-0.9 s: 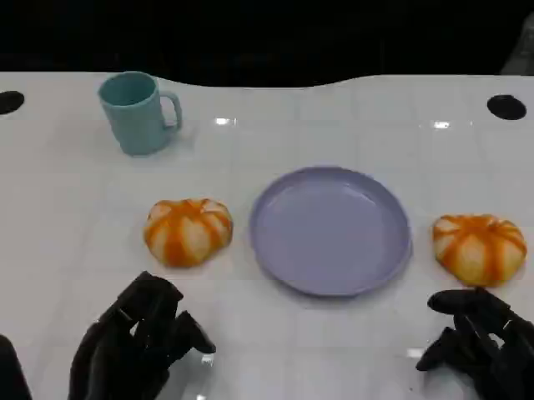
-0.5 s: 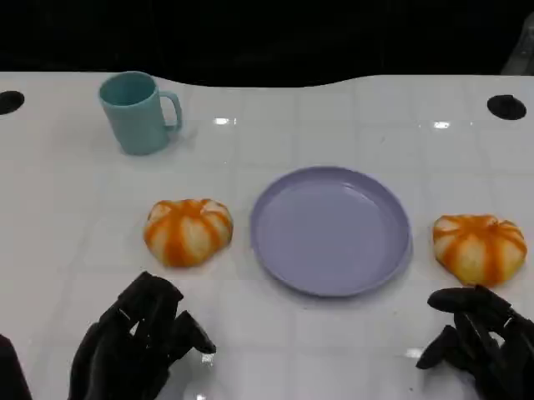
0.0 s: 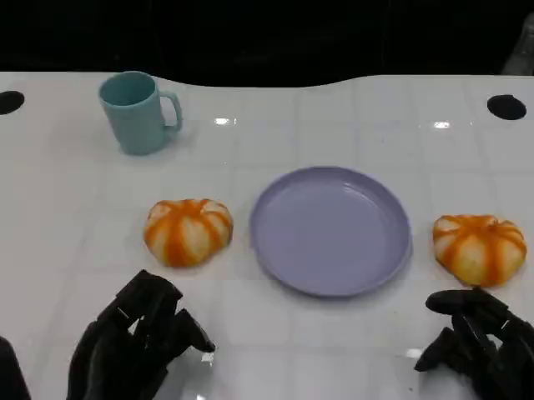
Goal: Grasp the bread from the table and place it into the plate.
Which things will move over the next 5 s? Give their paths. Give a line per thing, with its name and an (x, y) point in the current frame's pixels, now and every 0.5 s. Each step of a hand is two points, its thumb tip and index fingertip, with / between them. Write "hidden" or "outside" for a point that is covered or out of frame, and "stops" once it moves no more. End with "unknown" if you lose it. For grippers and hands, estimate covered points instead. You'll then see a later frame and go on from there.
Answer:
orange striped bread roll: (188, 233) (188, 233) (188, 233) (188, 233) (188, 233) (188, 233) (188, 233) (190, 227) (189, 225) (185, 214) (202, 176)
left robot hand: (212, 348)/(179, 295) (199, 303)/(200, 286) (204, 339)/(214, 264) (187, 339)/(208, 231) (175, 301)/(195, 191) (177, 278)/(197, 178) (173, 266)/(197, 193) (176, 255)/(199, 195) (177, 251)/(201, 201) (175, 241)/(195, 195) (189, 206)/(208, 158)

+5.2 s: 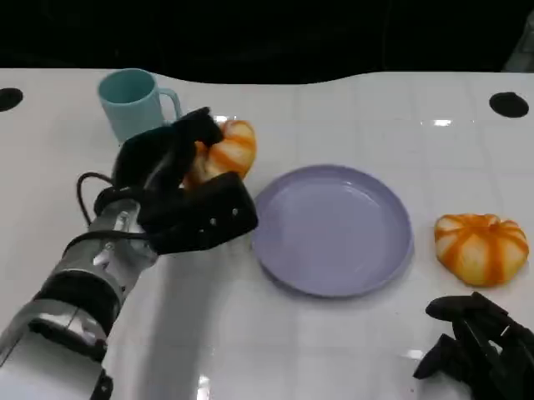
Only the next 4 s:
orange striped bread roll: (215, 156) (294, 171) (331, 198) (336, 217) (333, 223) (330, 223) stops
left robot hand: (199, 187)/(219, 138) (274, 201)/(299, 151) (310, 225)/(336, 181) (313, 236)/(342, 183) (296, 230)/(335, 165) (270, 218)/(323, 142) (252, 229)/(261, 162) (235, 283)/(206, 226) (230, 328)/(198, 272)

